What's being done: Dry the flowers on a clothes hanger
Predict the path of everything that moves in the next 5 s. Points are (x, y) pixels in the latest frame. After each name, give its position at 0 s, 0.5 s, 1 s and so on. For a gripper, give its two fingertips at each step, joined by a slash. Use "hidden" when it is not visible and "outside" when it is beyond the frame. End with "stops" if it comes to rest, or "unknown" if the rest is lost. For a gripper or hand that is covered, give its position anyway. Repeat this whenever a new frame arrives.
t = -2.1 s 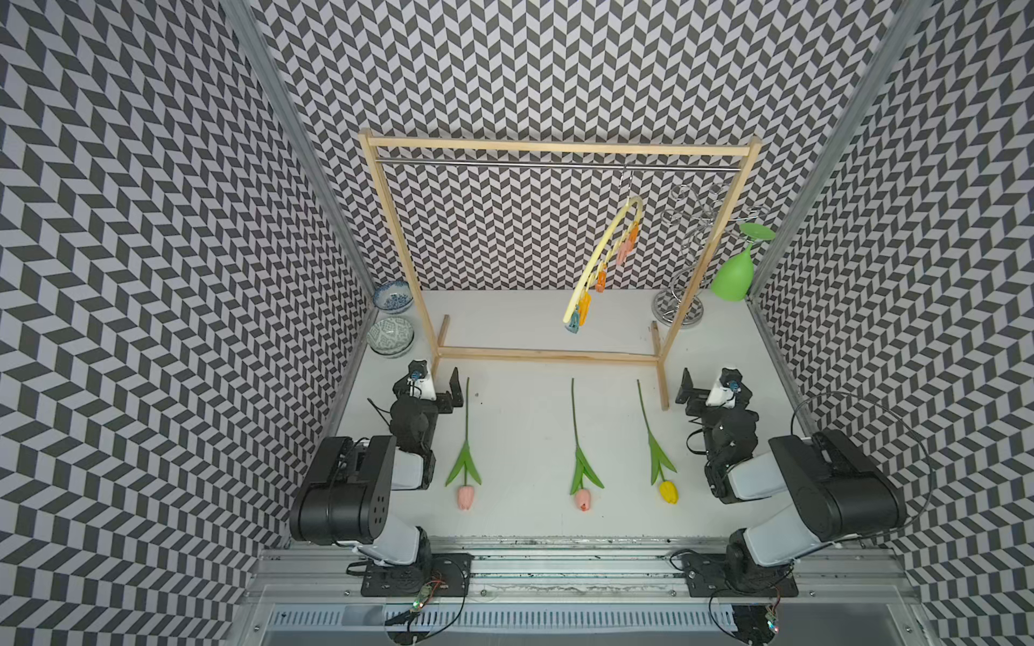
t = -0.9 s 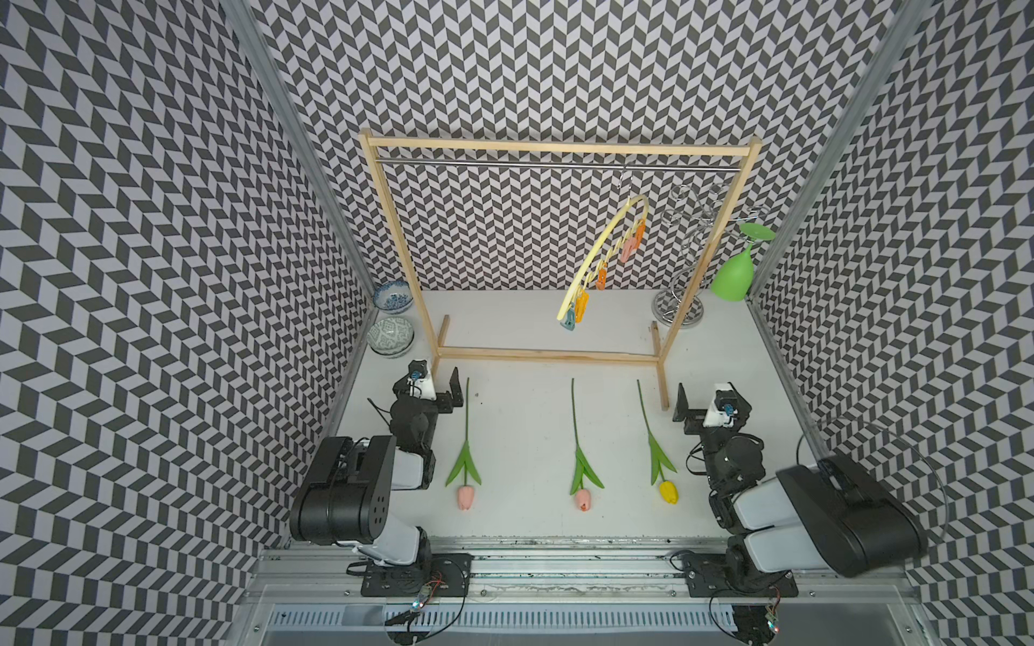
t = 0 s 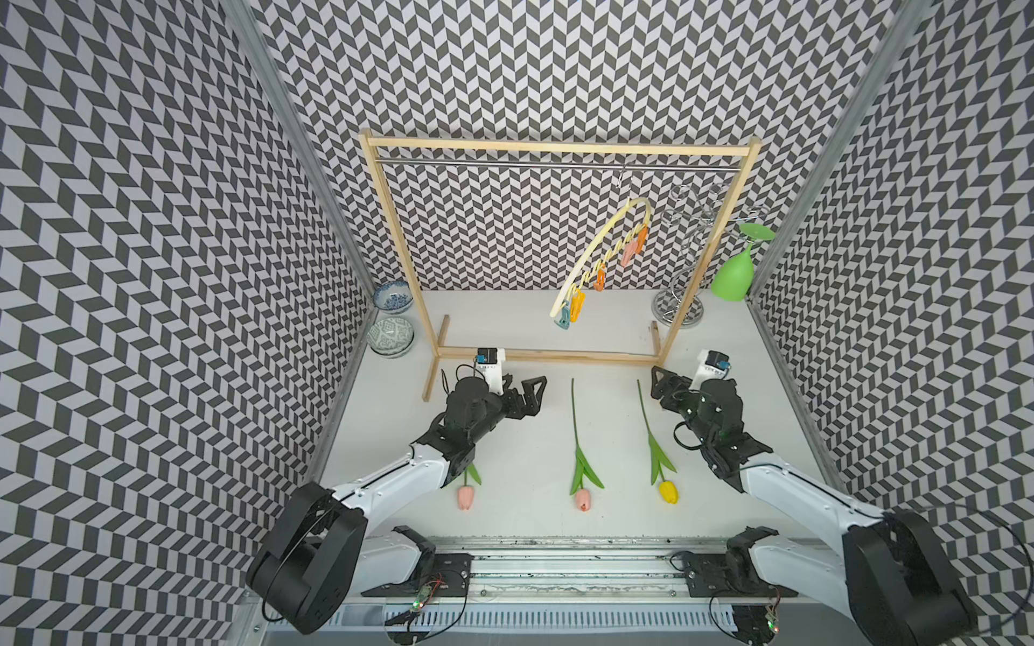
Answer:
yellow tulip: (658, 452) (658, 452) (661, 452) (659, 451) (648, 444) (641, 440) (641, 440) (641, 441) (640, 441) (639, 441) (631, 431)
robot's left gripper: (512, 377)/(545, 380) (473, 401)/(504, 388) (472, 397)/(502, 383) (481, 395)/(511, 384) (485, 393)/(514, 385) (484, 393)/(513, 384) (484, 393)/(513, 385) (484, 393)/(514, 385) (485, 393)/(514, 385) (485, 392)/(514, 384) (487, 375)/(519, 370)
robot's right gripper: (653, 369)/(678, 379) (627, 408)/(641, 410) (634, 411)/(649, 413) (639, 413)/(653, 415) (640, 403)/(641, 404) (631, 398)/(634, 398) (605, 418)/(617, 415) (611, 415)/(625, 412) stops

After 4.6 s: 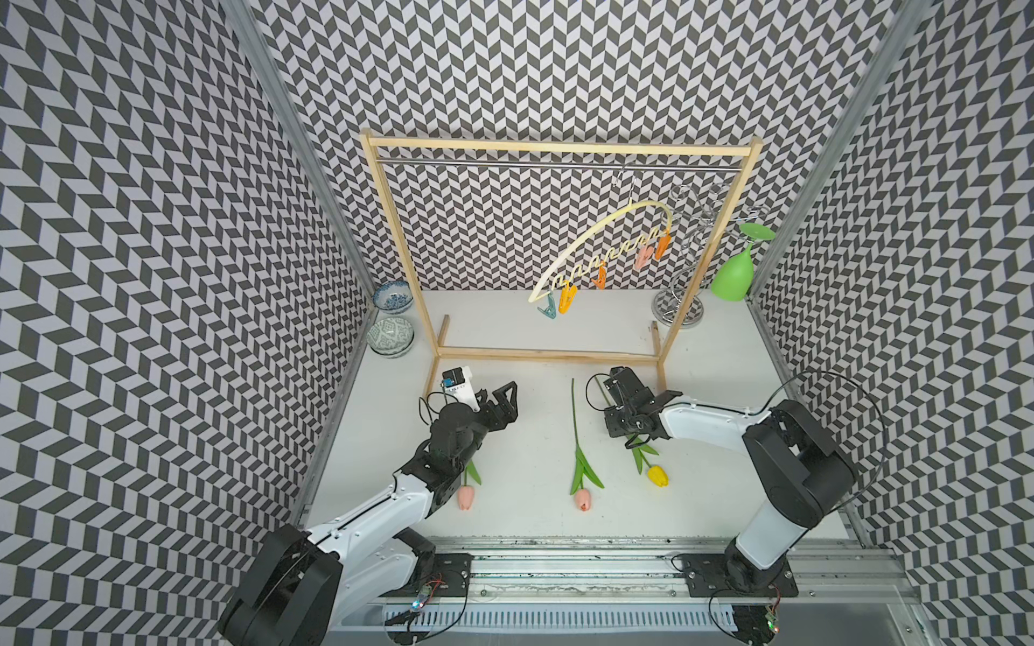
yellow tulip: (638, 441) (629, 428) (619, 415) (624, 406) (632, 399) (628, 395) (626, 386) (634, 380) (645, 376) stops
robot's left gripper: (486, 392)/(515, 385) (485, 364)/(519, 360) (491, 309)/(515, 310) (524, 294)/(551, 298) (585, 329)/(620, 360) (485, 294)/(521, 303) (508, 266)/(539, 267) (580, 292)/(615, 313) (600, 301)/(630, 336) (621, 313)/(637, 346) (632, 312)/(643, 339)
robot's right gripper: (616, 420)/(620, 419) (614, 408)/(615, 407) (605, 394)/(605, 393) (623, 379)/(624, 378) (627, 373)/(628, 373) (620, 372)/(621, 372) (620, 359)/(621, 359) (632, 350)/(633, 350) (643, 349)/(644, 349) stops

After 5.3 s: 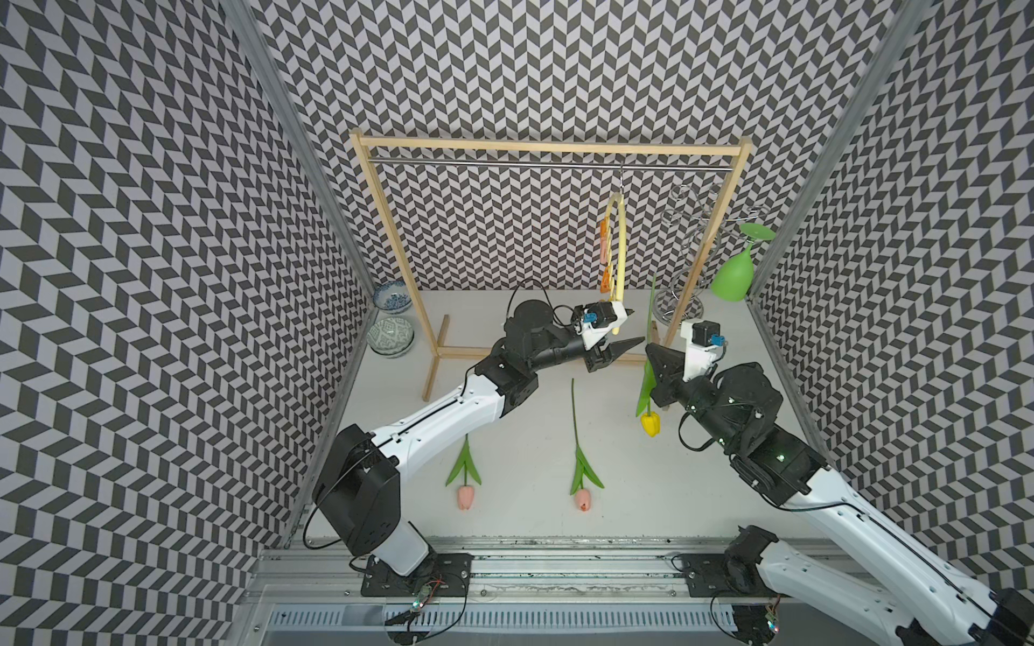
yellow tulip: (649, 373) (648, 373) (646, 375) (644, 377) (643, 378) (643, 378) (643, 378) (640, 382) (634, 390) stops
robot's left gripper: (633, 313)/(643, 339) (621, 317)/(634, 347) (618, 322)/(631, 349) (618, 318)/(631, 345) (627, 320)/(640, 349) (630, 314)/(642, 341) (633, 319)/(640, 336) (636, 315)/(643, 327) (641, 311)/(648, 319) stops
robot's right gripper: (647, 348)/(648, 347) (645, 348)/(646, 348) (642, 350)/(643, 350) (639, 352)/(640, 351) (637, 353)/(638, 352) (636, 353)/(637, 353) (636, 353)/(637, 353) (642, 368)/(642, 368) (639, 374)/(639, 374) (640, 366)/(640, 366) (637, 360)/(638, 359)

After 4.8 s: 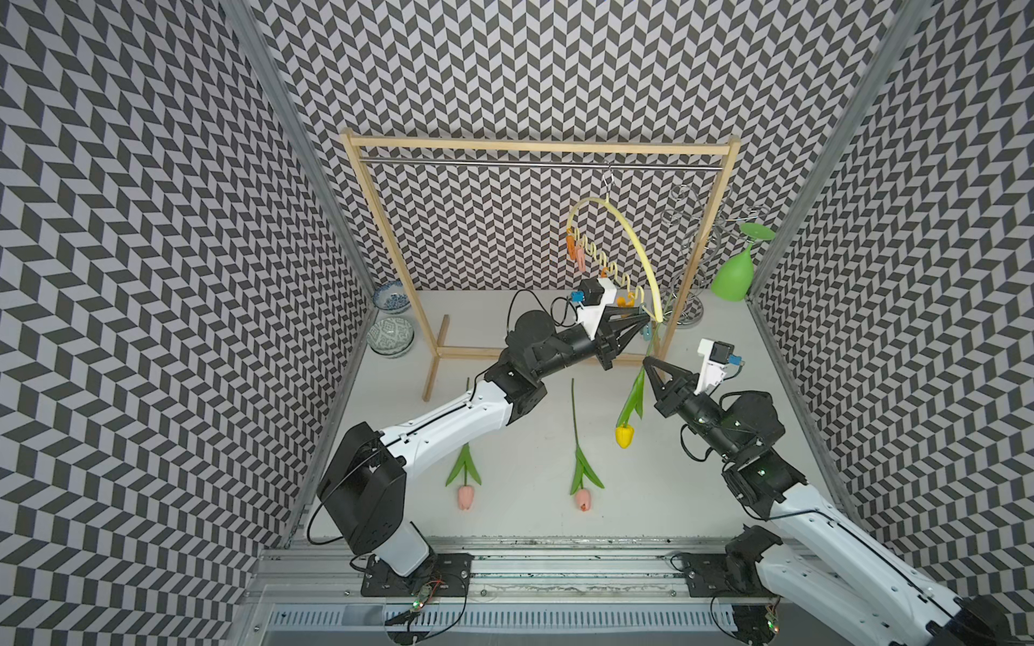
yellow tulip: (637, 391) (627, 392) (625, 391) (624, 389) (623, 387) (624, 385) (623, 380) (621, 372) (620, 365) (619, 358) (616, 358)
robot's left gripper: (643, 311)/(649, 317) (646, 314)/(651, 321) (646, 315)/(651, 322) (645, 313)/(657, 329) (648, 318)/(654, 326) (647, 318)/(656, 329) (645, 315)/(659, 333) (644, 314)/(660, 335) (632, 315)/(660, 348) (605, 329)/(636, 363) (493, 367)/(530, 367)

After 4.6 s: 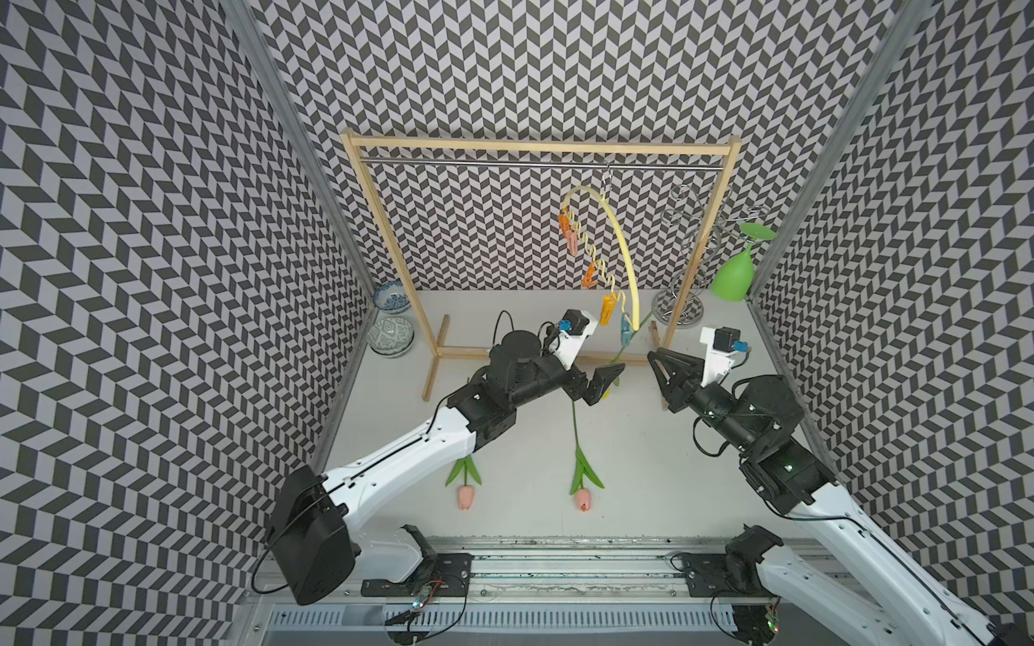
robot's left gripper: (590, 333)/(623, 366) (485, 385)/(519, 379) (488, 385)/(520, 374) (483, 390)/(515, 377) (485, 391)/(517, 378) (486, 391)/(518, 379) (488, 391)/(519, 379) (489, 391)/(520, 380) (491, 389)/(523, 379) (496, 375)/(526, 368) (494, 377)/(525, 370)
robot's right gripper: (648, 354)/(656, 352) (627, 379)/(630, 369) (528, 421)/(534, 413) (539, 427)/(548, 425) (556, 429)/(567, 427) (564, 431)/(575, 430) (567, 431)/(579, 429) (573, 434)/(576, 434) (570, 422)/(571, 422) (567, 416)/(568, 416) (549, 432)/(556, 429)

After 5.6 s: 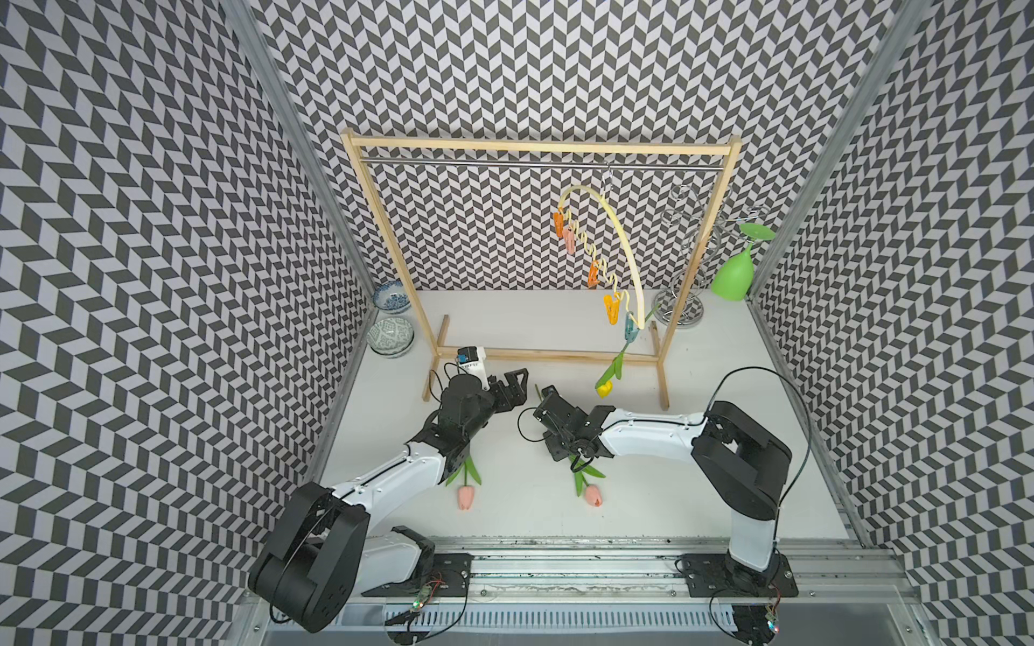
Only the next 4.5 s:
yellow tulip: (620, 360) (617, 357) (625, 359) (629, 356) (633, 353) (641, 347) (649, 347) (659, 333) (646, 343) (640, 339)
pink tulip: (574, 457) (574, 457) (575, 447) (591, 433) (606, 419) (620, 407) (630, 407) stops
robot's left gripper: (496, 379)/(527, 372) (497, 379)/(527, 372) (496, 378)/(526, 372) (501, 364)/(531, 360) (550, 319)/(574, 328) (598, 286)/(620, 301) (618, 285)/(640, 300) (633, 286)/(655, 301) (633, 281)/(656, 294) (633, 281)/(648, 288)
robot's right gripper: (555, 439)/(564, 434) (557, 437)/(558, 437) (560, 422)/(561, 422) (581, 394)/(582, 394) (607, 377)/(608, 377) (620, 374)/(621, 374) (630, 376)/(630, 376) stops

